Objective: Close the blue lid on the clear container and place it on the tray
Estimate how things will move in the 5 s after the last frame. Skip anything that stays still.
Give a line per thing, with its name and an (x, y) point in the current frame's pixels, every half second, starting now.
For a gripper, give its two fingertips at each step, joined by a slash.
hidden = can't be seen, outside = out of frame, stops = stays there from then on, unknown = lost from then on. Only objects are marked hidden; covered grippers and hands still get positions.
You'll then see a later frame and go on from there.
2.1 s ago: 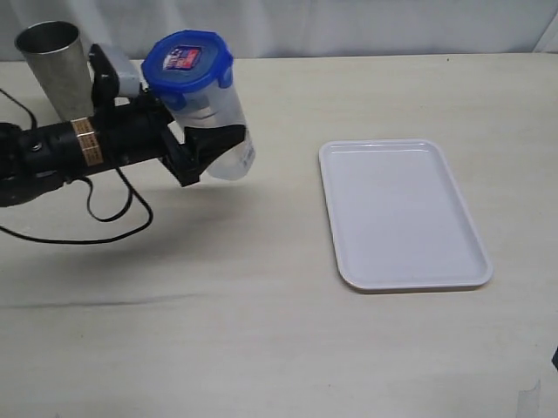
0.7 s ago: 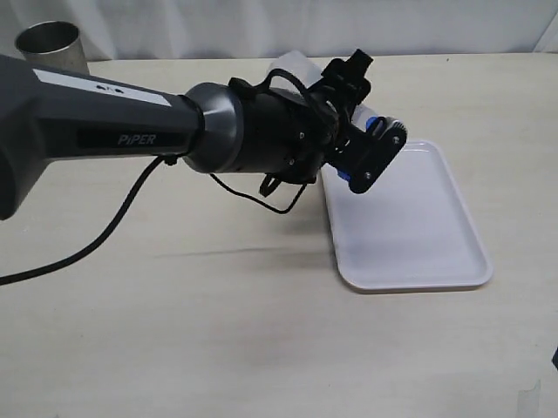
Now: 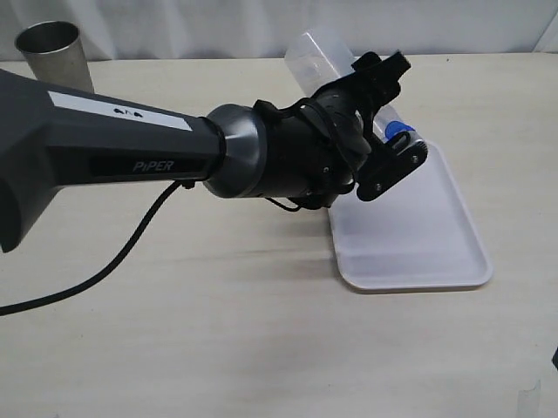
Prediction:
clear container with blue lid: (353, 101) (370, 104) (420, 116) (418, 143) (415, 150) (415, 150) (413, 148) (407, 145) stops
robot's left gripper: (373, 74)/(327, 114) (385, 82)/(360, 137) (410, 119)/(443, 163) (405, 147)/(440, 181) (402, 146)/(435, 183) (401, 146)/(435, 185) (382, 150)/(422, 201) (373, 138)/(412, 192) (353, 149)/(390, 205) (321, 127)/(348, 165) (309, 75)/(309, 75)

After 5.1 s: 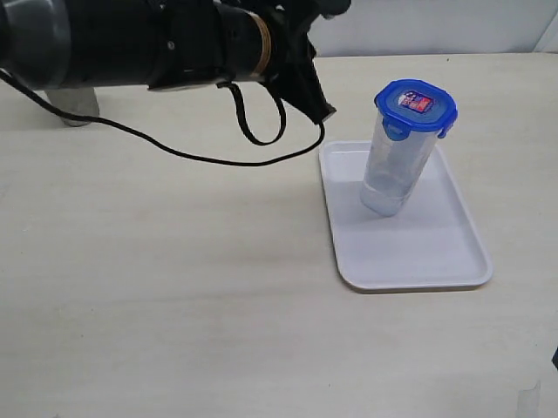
robot's left gripper: (310, 56)/(310, 56) outside outside outside outside outside outside outside outside outside outside

